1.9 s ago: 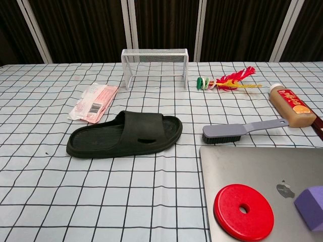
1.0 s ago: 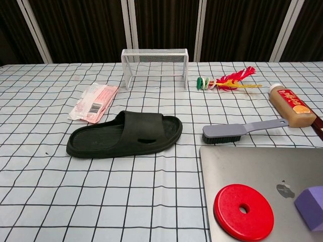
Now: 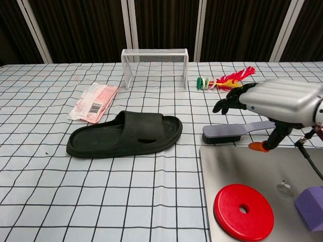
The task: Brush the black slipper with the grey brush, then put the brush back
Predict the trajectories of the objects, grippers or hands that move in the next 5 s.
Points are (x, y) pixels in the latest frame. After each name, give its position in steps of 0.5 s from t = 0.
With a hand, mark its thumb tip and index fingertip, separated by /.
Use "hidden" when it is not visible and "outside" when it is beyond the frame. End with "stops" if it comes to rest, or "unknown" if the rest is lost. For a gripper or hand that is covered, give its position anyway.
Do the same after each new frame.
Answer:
grey brush: (242, 131) (242, 131) (243, 131) (243, 130) (241, 127) (236, 118) (227, 104) (207, 99) (193, 98) (172, 95) (154, 109)
left robot hand: outside outside outside outside outside outside (17, 135)/(50, 106) (47, 147)/(77, 121) (59, 157)/(88, 134) (62, 159)/(90, 137) (61, 160)/(90, 137)
right robot hand: (249, 146)/(214, 111) (239, 147)/(209, 119) (234, 145)/(211, 124) (231, 143)/(214, 127) (226, 140)/(213, 125) (221, 130)/(209, 116) (211, 116)/(199, 101) (194, 111)/(181, 95) (181, 110)/(168, 94) (161, 106)/(150, 90) (146, 120)/(135, 104)

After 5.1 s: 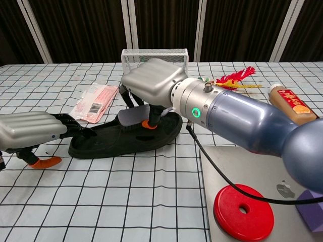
grey brush: (150, 113) (157, 116) (166, 115) (152, 122) (151, 123) (164, 118) (186, 109) (220, 96) (253, 101) (263, 122) (259, 125)
left robot hand: (61, 160)/(90, 137) (58, 161)/(87, 138) (54, 162)/(84, 139) (55, 162)/(84, 139) (55, 163)/(84, 139) (56, 162)/(84, 139) (54, 162)/(85, 136) (49, 163)/(86, 127) (21, 150)/(68, 96) (0, 172)/(55, 118) (0, 187)/(50, 134)
right robot hand: (143, 124)/(132, 108) (149, 126)/(138, 111) (156, 126)/(143, 110) (142, 133)/(128, 116) (142, 134)/(127, 118) (151, 129)/(137, 112) (171, 119)/(158, 103) (203, 106)/(192, 90) (235, 109)/(225, 92) (249, 131)/(234, 115) (248, 133)/(227, 118)

